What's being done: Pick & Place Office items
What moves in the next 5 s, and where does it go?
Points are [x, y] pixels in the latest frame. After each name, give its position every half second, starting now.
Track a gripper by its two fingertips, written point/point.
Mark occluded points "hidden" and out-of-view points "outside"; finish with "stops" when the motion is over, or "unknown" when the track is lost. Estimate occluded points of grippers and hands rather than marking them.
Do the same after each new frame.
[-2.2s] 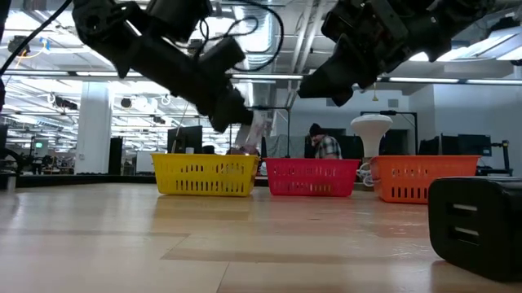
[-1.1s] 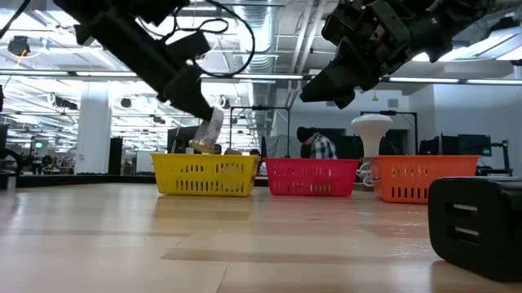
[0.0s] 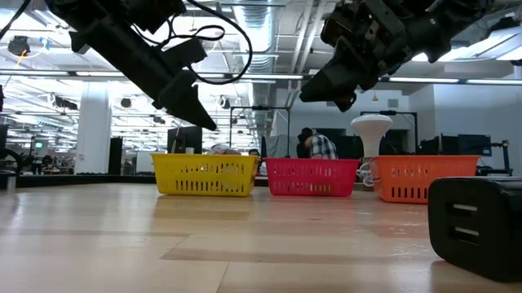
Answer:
black USB wall charger: [481, 228] [481, 228] [481, 228] [481, 228] [481, 228] [481, 228] [481, 228] [431, 173] [367, 119] [316, 123] [315, 151]
robot's left gripper: [212, 127]/[214, 128] [213, 126]/[216, 127] [213, 125]/[216, 126] [214, 125]/[217, 126] [214, 124]/[217, 125] [214, 124]/[217, 125] [217, 121]/[221, 122] [218, 120]/[221, 121] [218, 120]/[222, 120] stops
robot's right gripper: [302, 92]/[301, 98] [308, 79]/[303, 88] [349, 38]/[320, 66] outside/[389, 5] outside/[447, 86] outside/[433, 152] outside/[447, 250] outside/[451, 252] [365, 119]/[351, 120] [314, 136]/[312, 133] [307, 169]/[306, 164]

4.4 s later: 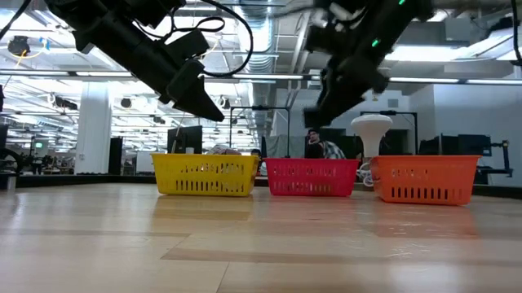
black USB wall charger: [316, 118] [315, 145] [314, 173] stops
robot's left gripper: [219, 119]/[223, 119] [221, 117]/[224, 117] [221, 118]/[224, 118] [221, 117]/[225, 117] [213, 52]/[214, 51] [184, 28]/[184, 27] [163, 50]/[163, 50] [160, 45]/[160, 45] [158, 39]/[158, 39] [158, 37]/[158, 37] [151, 41]/[151, 41]
robot's right gripper: [315, 125]/[312, 122] [309, 164]/[308, 159] [307, 168]/[305, 160] [312, 132]/[305, 128] [342, 68]/[337, 70] outside [397, 37]/[397, 37] [427, 38]/[427, 38] [422, 75]/[422, 75] stops

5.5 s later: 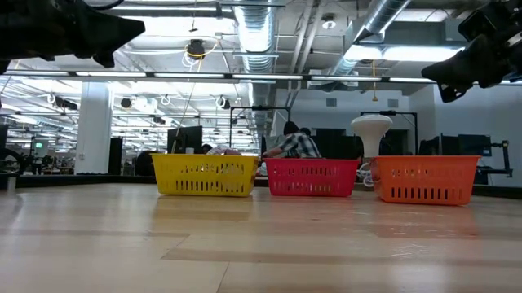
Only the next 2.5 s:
robot's left gripper: [145, 26]/[145, 25] outside [120, 15]/[120, 14] [119, 68]/[119, 68] [119, 84]/[119, 83] [120, 86]/[119, 86]

